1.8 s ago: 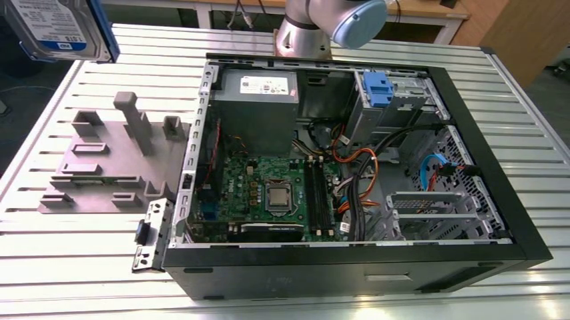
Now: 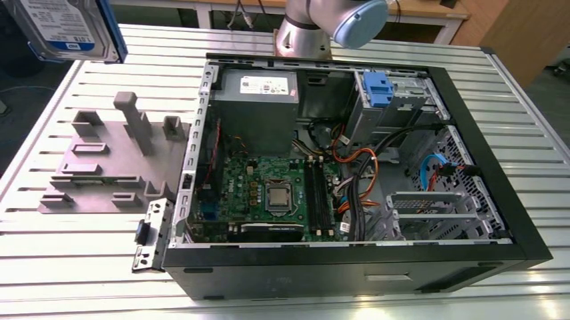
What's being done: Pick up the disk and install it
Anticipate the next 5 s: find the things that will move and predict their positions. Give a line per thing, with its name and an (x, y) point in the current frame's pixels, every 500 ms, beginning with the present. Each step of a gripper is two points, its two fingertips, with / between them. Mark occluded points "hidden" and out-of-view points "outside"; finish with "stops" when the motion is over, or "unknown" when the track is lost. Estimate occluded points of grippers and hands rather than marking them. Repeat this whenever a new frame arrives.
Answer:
hard disk in blue caddy: (62, 13) (63, 14) (63, 15) (63, 15) (63, 15) (65, 15) (67, 15) (69, 16) (72, 16) stops

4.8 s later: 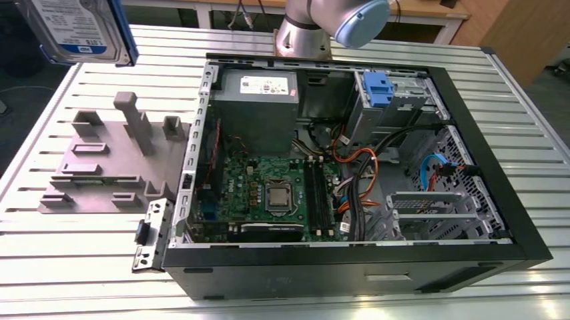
hard disk in blue caddy: (75, 16) (76, 16) (78, 16) (80, 16) (82, 16) (85, 16) (87, 16) (89, 16) (91, 17) stops

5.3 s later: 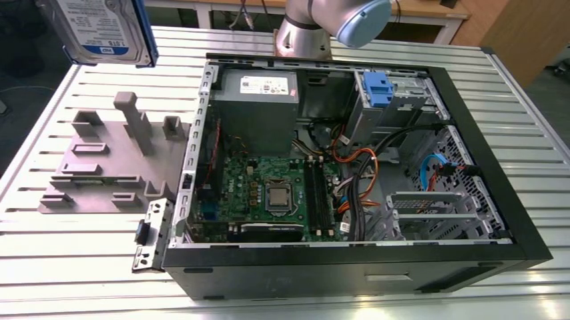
hard disk in blue caddy: (97, 17) (99, 17) (101, 17) (104, 17) (106, 17) (107, 17) (109, 17) (112, 18) (114, 18) stops

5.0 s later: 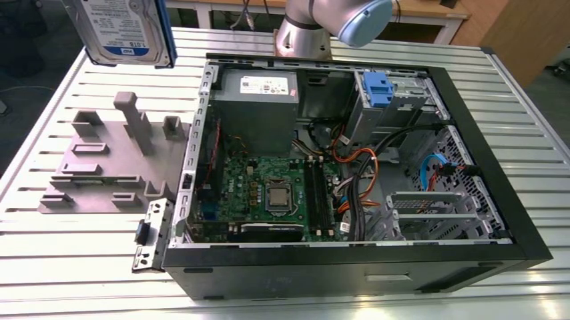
hard disk in blue caddy: (118, 18) (120, 18) (119, 20) (116, 25) (118, 27) (121, 30) (123, 32) (126, 34) (130, 36) (134, 38) (138, 40)
gripper: outside outside outside outside outside outside outside outside/(74, 0) outside/(74, 5) outside/(83, 8) outside/(93, 10)

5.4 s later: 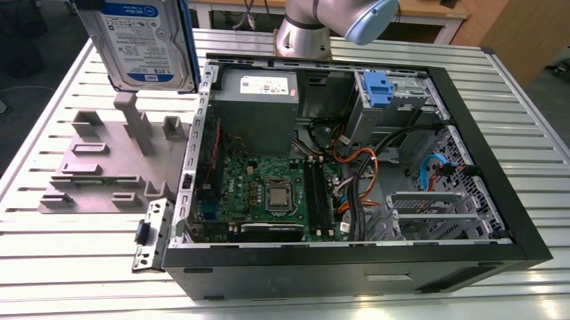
hard disk in blue caddy: (141, 41) (141, 41) (141, 41) (148, 42) (154, 43) (156, 44) (158, 45) (160, 46) (163, 46) (168, 46) (175, 47)
gripper: outside/(94, 10) outside/(94, 10) outside/(94, 10) outside/(101, 11) outside/(110, 12) (123, 0)/(116, 13) (124, 1)/(117, 14) (124, 3)/(116, 16) (126, 4)/(118, 17) (132, 4)/(125, 18) (141, 5)/(134, 19)

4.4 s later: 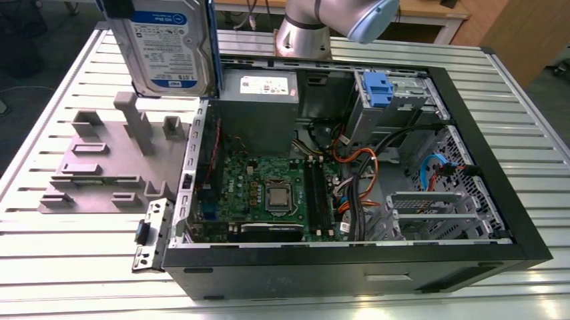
hard disk in blue caddy: (167, 46) (173, 47) (180, 48) (188, 50) (196, 51) (205, 53) (222, 54) (232, 55) (236, 56) stops
gripper: (131, 4)/(124, 18) (139, 5)/(133, 18) (143, 7)/(136, 20) (144, 11)/(138, 25) (156, 13)/(150, 27) (172, 15)/(167, 29) (192, 16)/(188, 30) (200, 18)/(196, 32) (203, 20)/(200, 34) stops

